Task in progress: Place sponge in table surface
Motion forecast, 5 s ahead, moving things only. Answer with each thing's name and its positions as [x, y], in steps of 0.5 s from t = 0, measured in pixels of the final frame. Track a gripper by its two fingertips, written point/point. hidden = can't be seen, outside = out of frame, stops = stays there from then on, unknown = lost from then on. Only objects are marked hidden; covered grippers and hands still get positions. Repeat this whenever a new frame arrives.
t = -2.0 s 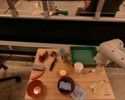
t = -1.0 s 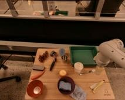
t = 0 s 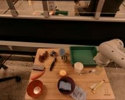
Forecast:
robot's right gripper: [97, 74]/[93, 60] [97, 74]/[93, 60] [97, 74]/[93, 60] [97, 74]/[93, 60] [97, 74]/[93, 60] [97, 74]/[93, 60] [97, 74]/[93, 60] [96, 76]/[92, 62] [96, 80]/[92, 65] [93, 85]/[89, 68] [87, 89]/[84, 72]

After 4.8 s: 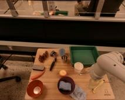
robot's right gripper: [90, 87]/[86, 70] [84, 90]/[81, 73] [80, 93]/[77, 76] [78, 95]/[75, 77] [73, 96]/[70, 78] [70, 97]/[67, 79] [69, 95]/[67, 82] [68, 94]/[66, 81] [67, 94]/[65, 81] [66, 95]/[63, 79] [66, 95]/[63, 79]

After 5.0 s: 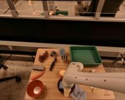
robot's right gripper: [66, 95]/[63, 79] [66, 95]/[64, 79] [66, 93]/[64, 80] [65, 92]/[64, 81] [65, 92]/[64, 82] [65, 92]/[64, 82] [65, 93]/[65, 81] [65, 95]/[65, 80] [65, 95]/[64, 80] [64, 95]/[63, 81] [64, 90]/[64, 85]

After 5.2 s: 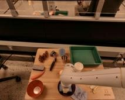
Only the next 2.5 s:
blue sponge: [66, 88] [66, 89] [66, 87] [66, 85] [65, 83] [65, 81]
robot's right gripper: [64, 90]/[64, 85] [64, 89]/[64, 85] [65, 88]/[65, 83] [65, 86]/[65, 82] [65, 84]/[64, 79] [65, 81]/[64, 76]

